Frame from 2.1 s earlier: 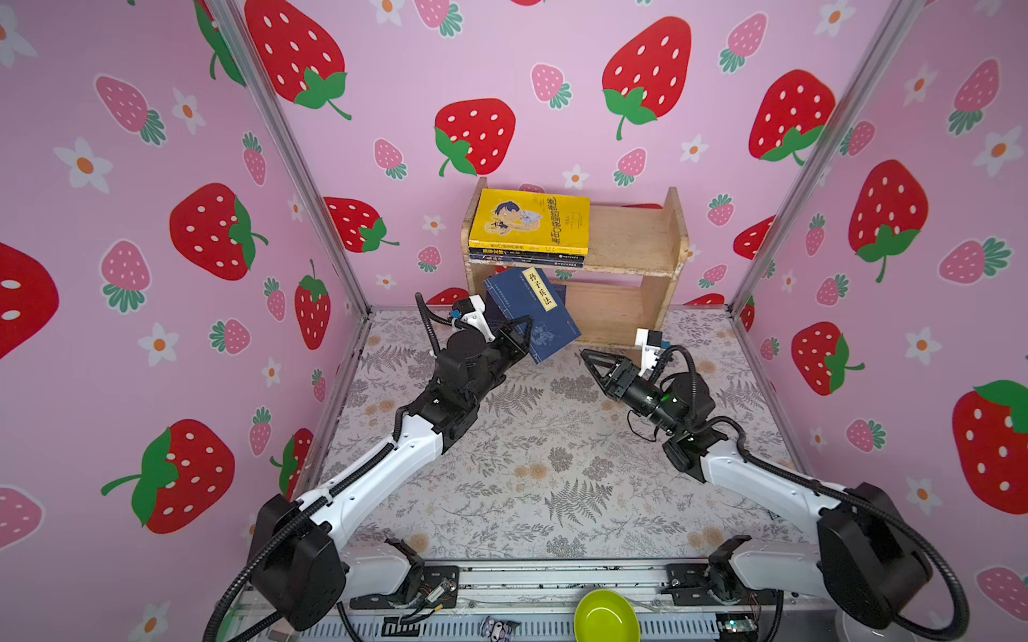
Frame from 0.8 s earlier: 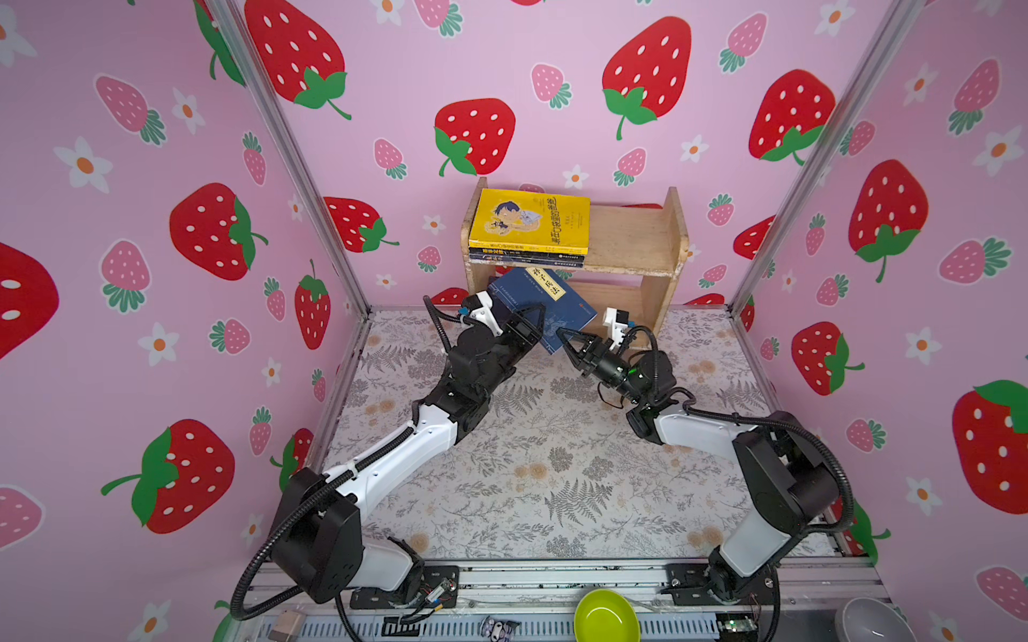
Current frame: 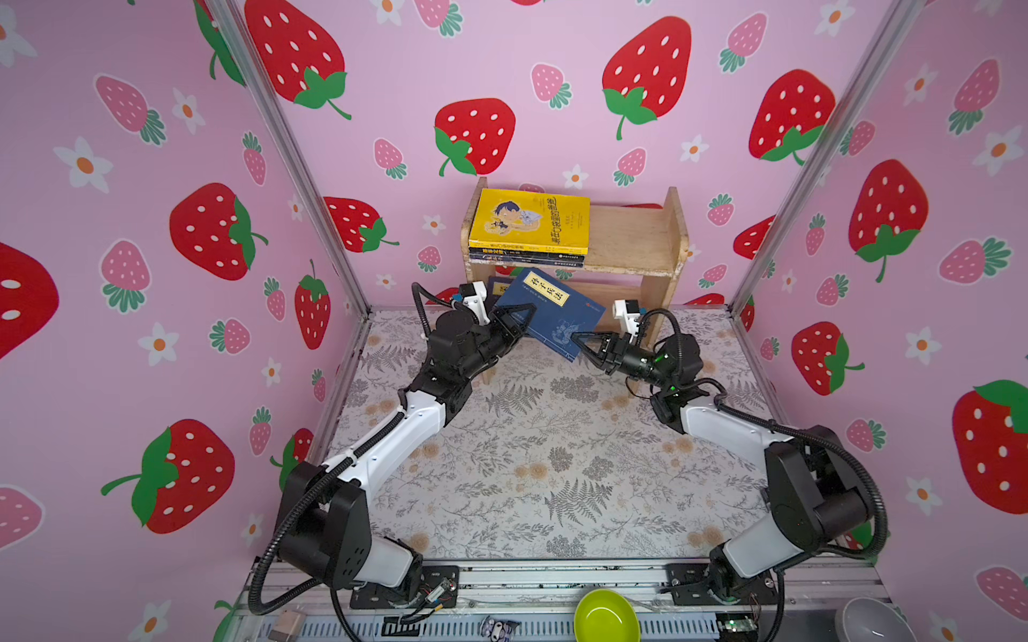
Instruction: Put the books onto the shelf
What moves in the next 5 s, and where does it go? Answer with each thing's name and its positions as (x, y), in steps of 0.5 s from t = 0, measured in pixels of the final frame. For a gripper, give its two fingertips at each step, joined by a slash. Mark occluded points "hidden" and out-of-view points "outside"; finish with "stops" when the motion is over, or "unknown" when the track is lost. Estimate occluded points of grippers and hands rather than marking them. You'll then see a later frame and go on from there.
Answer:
dark blue book: (549, 313) (536, 306) (525, 300) (522, 299) (523, 299) (524, 301) stops
robot's left gripper: (533, 311)/(535, 307) (522, 301)/(523, 299) (514, 293)/(516, 290) (512, 293)/(513, 291) (513, 295)/(514, 292) (513, 299)/(514, 296) (513, 302)/(514, 298) (514, 319)/(523, 301) (501, 335)/(516, 312) (473, 334)/(495, 315) (470, 339)/(503, 342)
robot's right gripper: (573, 336)/(573, 337) (564, 312)/(569, 321) (562, 309)/(575, 316) (555, 309)/(570, 316) stops

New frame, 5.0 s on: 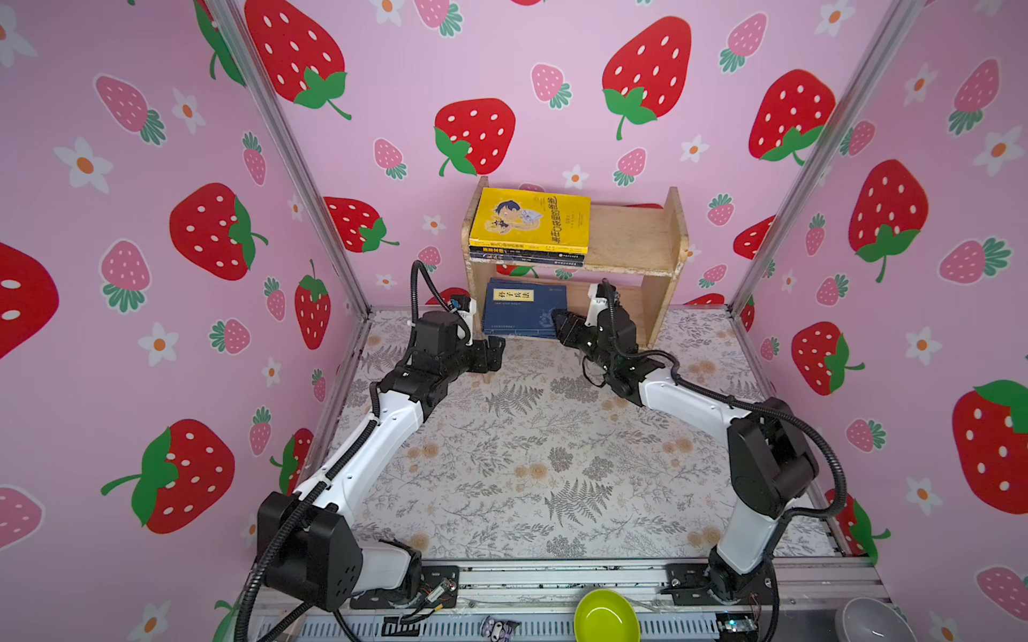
robot's left gripper: (471, 340)/(504, 342) (464, 339)/(496, 343) (455, 327)/(487, 326) (453, 324)/(484, 322) (451, 324)/(484, 323) (461, 339)/(492, 341) (466, 337)/(496, 338) (466, 328)/(496, 328) stops
robot's right gripper: (553, 309)/(564, 313) (551, 309)/(563, 313) (549, 307)/(561, 312) (542, 302)/(557, 308) stops

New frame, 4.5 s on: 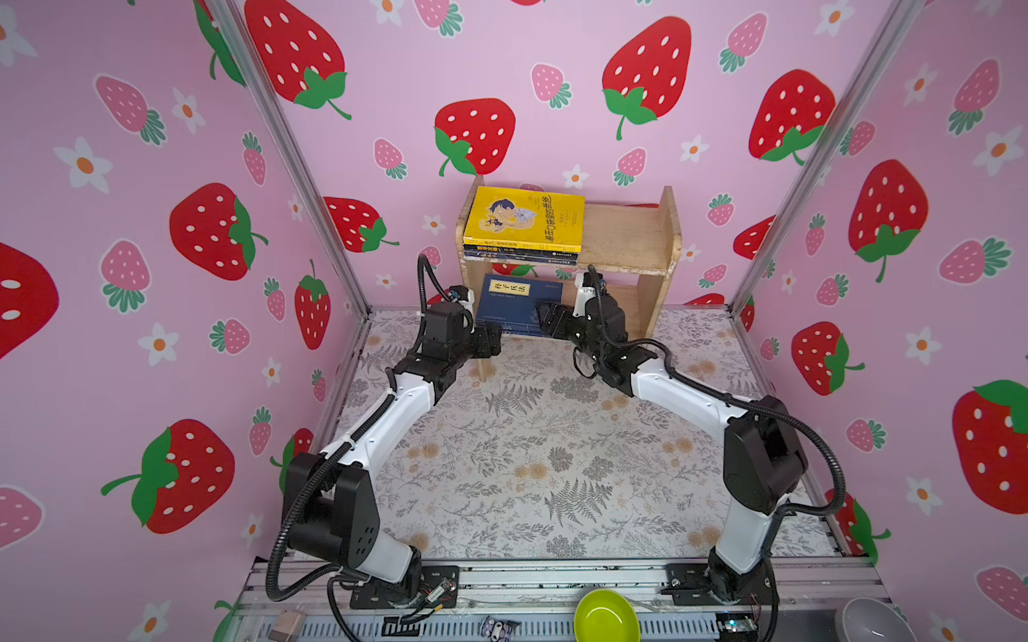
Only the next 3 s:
robot's left gripper: (472, 330)/(501, 329) (468, 329)/(499, 328) (446, 341)/(487, 340) (400, 379)/(445, 371) (393, 416)/(433, 408) (402, 406)/(440, 400) (396, 400)/(434, 392)
robot's right gripper: (536, 299)/(558, 305) (535, 298)/(558, 304) (547, 303)/(579, 307) (597, 373)/(632, 372) (694, 386)/(733, 404) (695, 385)/(735, 397) (681, 386)/(721, 391)

